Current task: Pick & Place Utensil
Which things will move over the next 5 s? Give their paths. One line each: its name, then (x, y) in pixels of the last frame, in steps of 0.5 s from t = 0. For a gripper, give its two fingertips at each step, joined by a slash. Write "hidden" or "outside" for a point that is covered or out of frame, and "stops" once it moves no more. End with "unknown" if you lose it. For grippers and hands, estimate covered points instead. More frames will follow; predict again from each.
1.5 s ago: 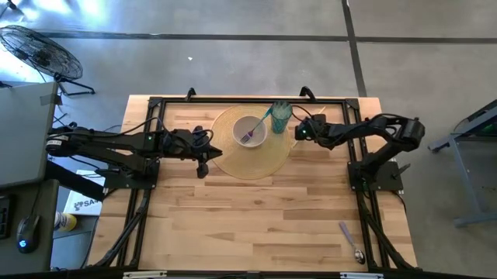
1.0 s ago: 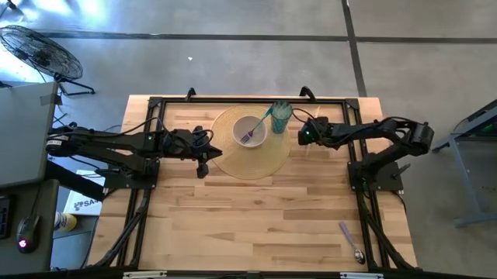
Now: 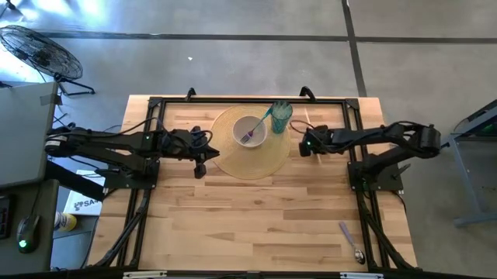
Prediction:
pale yellow straw: (313, 136) (309, 122) (305, 109) (302, 105) (295, 107) stops
purple-handled spoon: (352, 243) (352, 243) (352, 243) (352, 243) (352, 243) (352, 243) (352, 243) (352, 243) (352, 243) (352, 243) (340, 236)
robot's right gripper: (317, 148)/(317, 148) (327, 135)/(327, 135) (326, 114)/(326, 114) (315, 101)/(315, 101) (306, 99)/(303, 97) (288, 113)/(287, 105) (293, 175)/(297, 170) (331, 228)/(338, 223) (343, 237)/(352, 233) (342, 231)/(347, 229) (337, 229)/(340, 227)

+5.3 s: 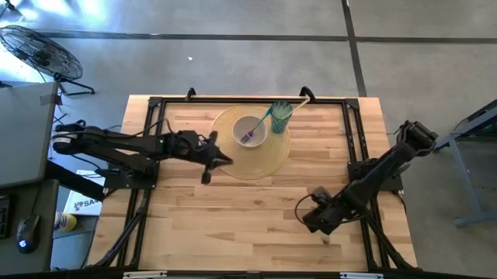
purple-handled spoon: (323, 225) (293, 206) (264, 201) (260, 200) (259, 197) (258, 192) (252, 163) (248, 128) (247, 116) (247, 121) (247, 124)
robot's left gripper: (233, 159)/(233, 161) (242, 185)/(239, 189) (255, 190)/(248, 199) (264, 201)/(256, 209) (265, 202)/(258, 209) (261, 205)/(260, 206) (264, 192)/(263, 194) (259, 123)/(259, 124) (250, 110)/(251, 110) (251, 114)/(252, 115) (251, 116)/(252, 116)
robot's right gripper: (315, 217)/(317, 216) (283, 196)/(285, 193) (265, 203)/(264, 198) (260, 203)/(259, 199) (259, 198)/(258, 194) (259, 201)/(258, 196) (271, 198)/(270, 185) (276, 213)/(275, 201) (274, 217)/(273, 207) stops

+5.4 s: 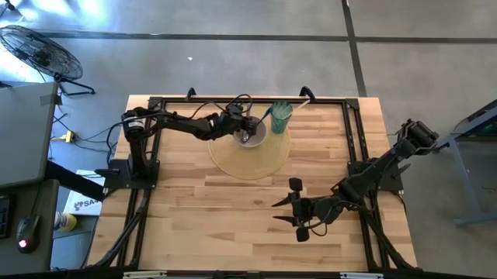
robot's left gripper: (250, 117)/(252, 118) (250, 118)/(252, 119) (250, 118)/(253, 119) (252, 116)/(257, 118) (250, 109)/(254, 112) (231, 122)/(234, 127) (214, 131)/(215, 137) (201, 139)/(202, 145) (195, 145)/(195, 151) (196, 146)/(196, 151) (197, 150)/(197, 151)
robot's right gripper: (274, 217)/(273, 208) (274, 217)/(273, 208) (274, 217)/(273, 208) (274, 217)/(273, 208) (279, 221)/(278, 212) (281, 218)/(280, 209) (282, 183)/(281, 175) (309, 153)/(309, 146) (320, 157)/(319, 152) (315, 166)/(315, 166) (313, 164)/(313, 164)

